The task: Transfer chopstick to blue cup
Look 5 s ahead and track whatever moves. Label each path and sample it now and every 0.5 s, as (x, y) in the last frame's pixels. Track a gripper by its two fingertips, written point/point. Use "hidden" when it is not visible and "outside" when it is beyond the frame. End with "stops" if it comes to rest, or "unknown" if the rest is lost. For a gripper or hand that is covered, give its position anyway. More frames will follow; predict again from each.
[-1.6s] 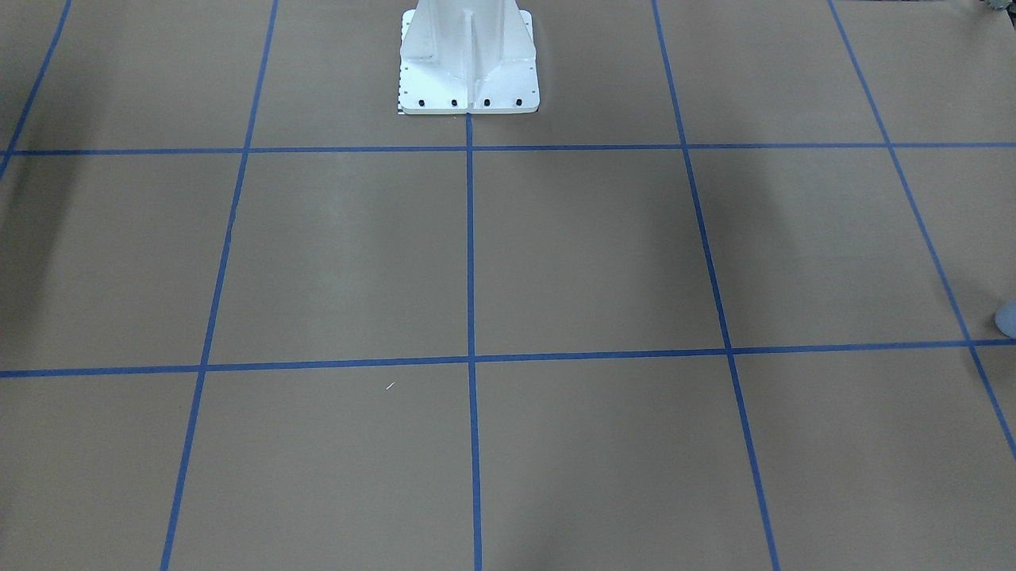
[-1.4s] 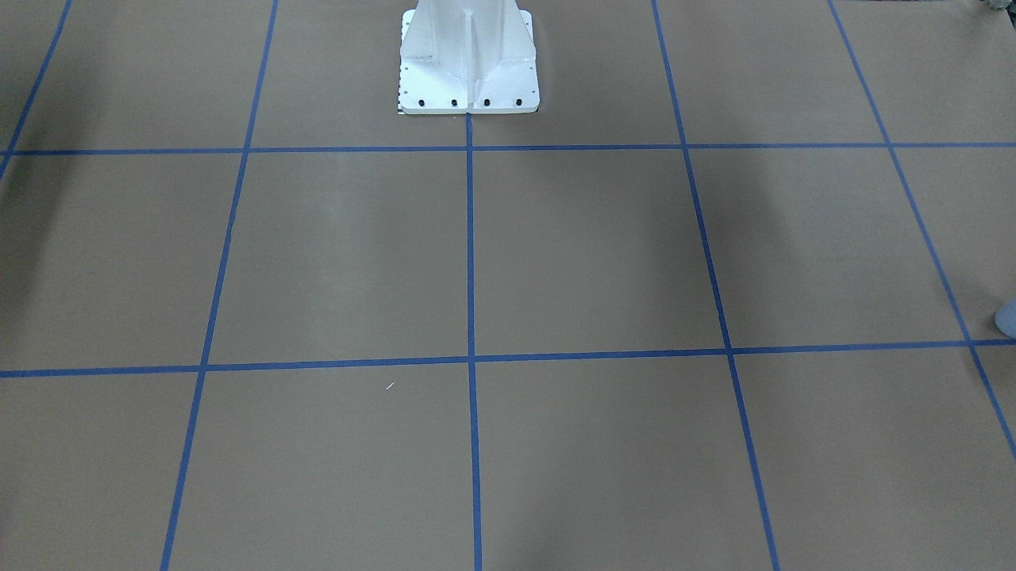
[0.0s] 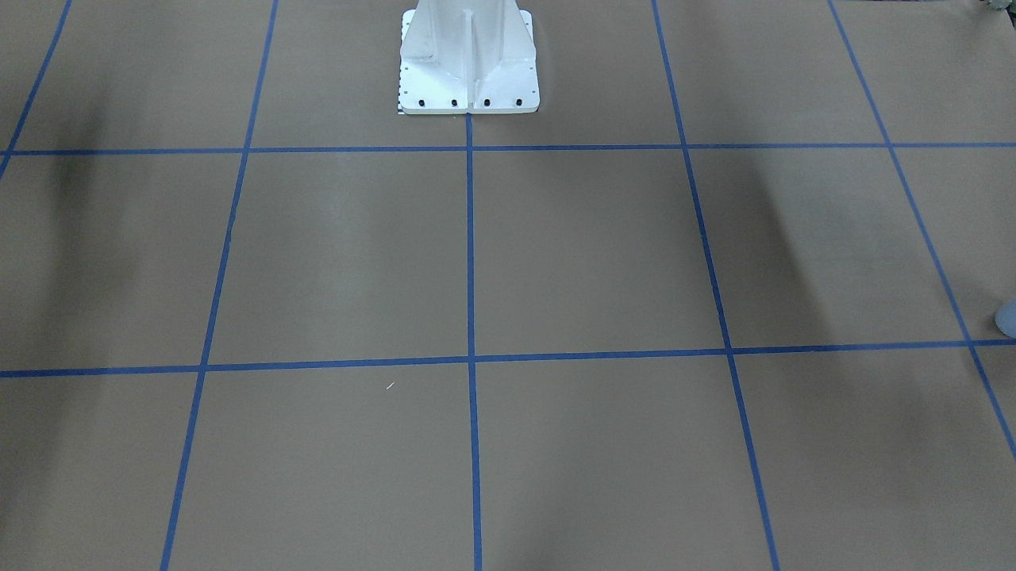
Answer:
blue cup: (1013, 314) (1013, 314) (1013, 314) (1013, 314) hidden hidden hidden (529, 235) (515, 233) (493, 230) (472, 227)
right gripper: outside outside outside outside outside outside outside (500, 236)/(513, 236) (480, 232)/(504, 232) (450, 226)/(491, 226) (419, 219)/(478, 219)

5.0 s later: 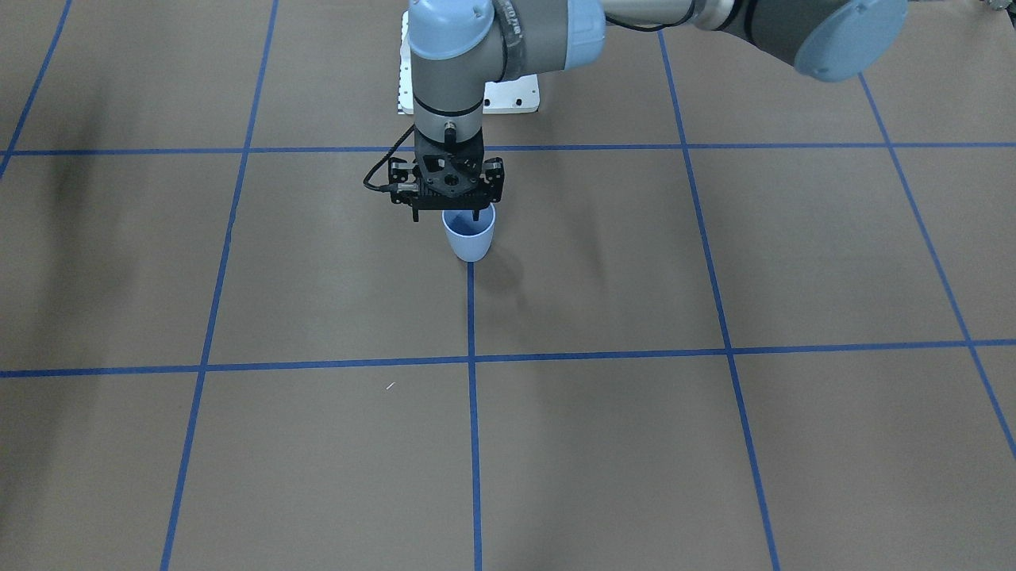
right gripper: (416, 219)/(476, 219) (579, 257)/(655, 262) outside outside outside outside outside outside outside outside outside

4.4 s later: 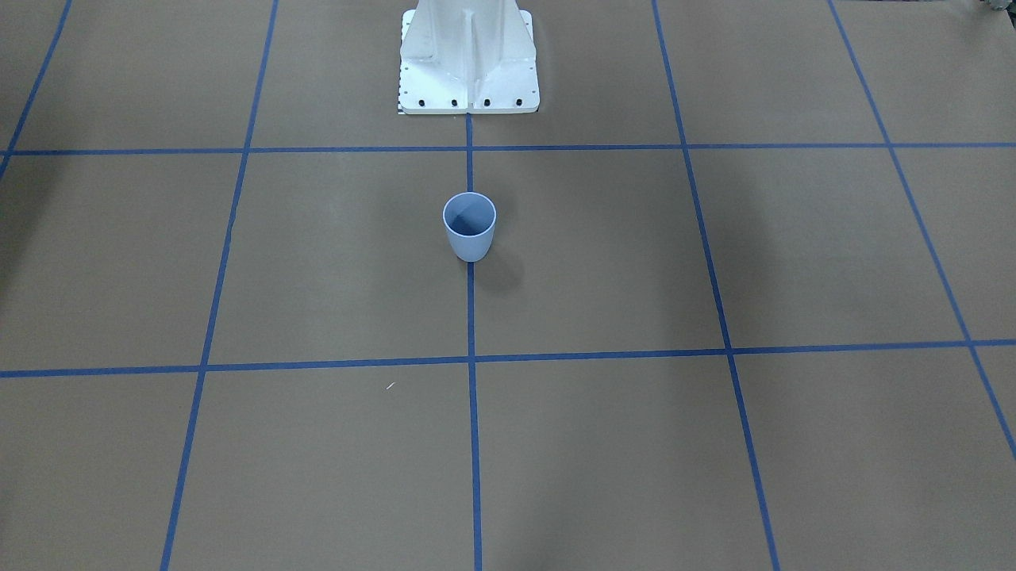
pink chopstick: hidden hidden hidden hidden (362, 203) (399, 202) (433, 203) (443, 211) (446, 222) stops
left gripper: outside outside outside outside (311, 203)/(321, 211) (355, 198)/(364, 206) (397, 196)/(405, 203) (398, 195)/(420, 205) (373, 184)/(427, 204) outside outside

